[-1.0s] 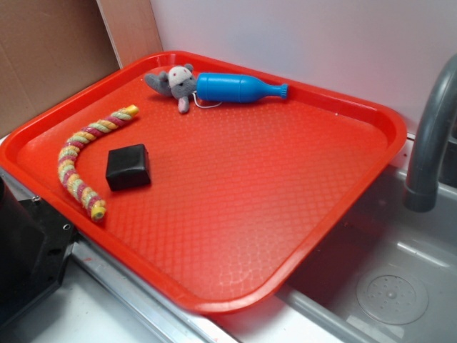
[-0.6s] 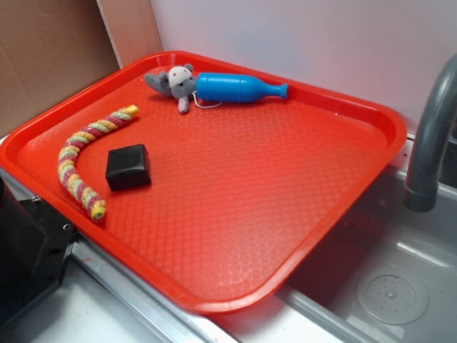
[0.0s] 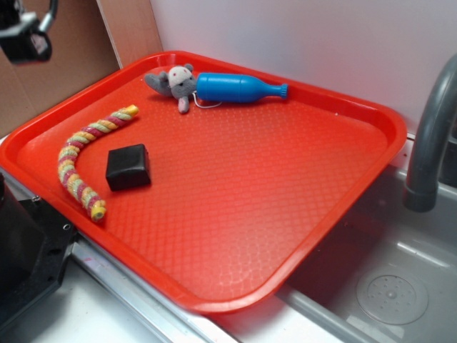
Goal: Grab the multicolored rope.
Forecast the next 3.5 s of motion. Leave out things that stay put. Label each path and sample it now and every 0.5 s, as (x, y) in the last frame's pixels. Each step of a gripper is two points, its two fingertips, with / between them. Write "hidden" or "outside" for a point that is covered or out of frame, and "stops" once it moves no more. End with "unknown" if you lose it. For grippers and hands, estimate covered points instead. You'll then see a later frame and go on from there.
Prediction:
multicolored twisted rope: (74, 152) (74, 152) (74, 152) (73, 152) (71, 153) (68, 153) (57, 132) (69, 86)
robot's right gripper: outside/(36, 62) (16, 136)/(67, 129) (18, 135)/(68, 128) (38, 164)/(86, 154) (53, 161)/(95, 155) (57, 169)/(78, 168) (52, 116)/(73, 118) (81, 51)/(101, 55)

